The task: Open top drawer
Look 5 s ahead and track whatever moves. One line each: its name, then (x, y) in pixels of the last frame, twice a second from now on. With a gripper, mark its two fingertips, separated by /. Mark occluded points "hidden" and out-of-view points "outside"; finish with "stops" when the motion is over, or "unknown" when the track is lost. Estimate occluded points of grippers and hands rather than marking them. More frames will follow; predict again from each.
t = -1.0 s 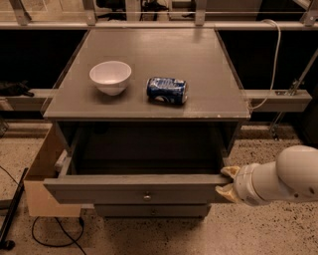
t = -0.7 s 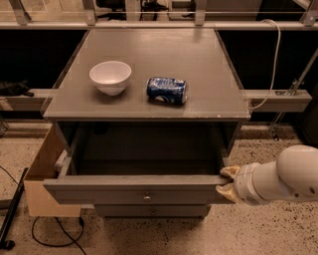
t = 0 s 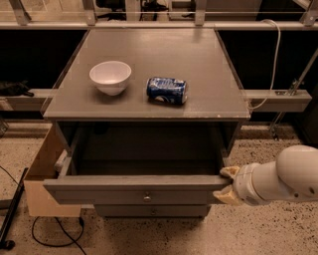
white gripper with yellow fingers: (221, 171)/(214, 194) (222, 168)/(210, 211) (227, 160)/(211, 223) (208, 154)/(194, 214) (198, 151)/(186, 210) (192, 162)/(185, 197) (191, 169)/(187, 191) (193, 172)/(190, 191) (194, 175)/(190, 195) stops

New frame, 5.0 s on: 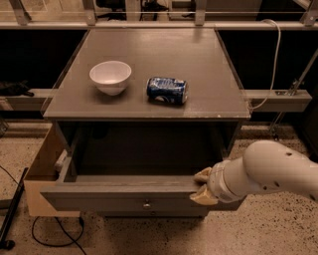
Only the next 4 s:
grey wooden top drawer: (147, 167) (147, 167) (146, 169) (146, 171) (146, 175) stops
white gripper with yellow fingers: (194, 177)/(190, 197) (197, 172)/(189, 210) (199, 176)/(191, 211) (200, 184)/(195, 208) (200, 189)/(197, 210) (201, 189)/(197, 210) (201, 189)/(197, 210) (203, 186)/(198, 218) (210, 174)/(200, 242)

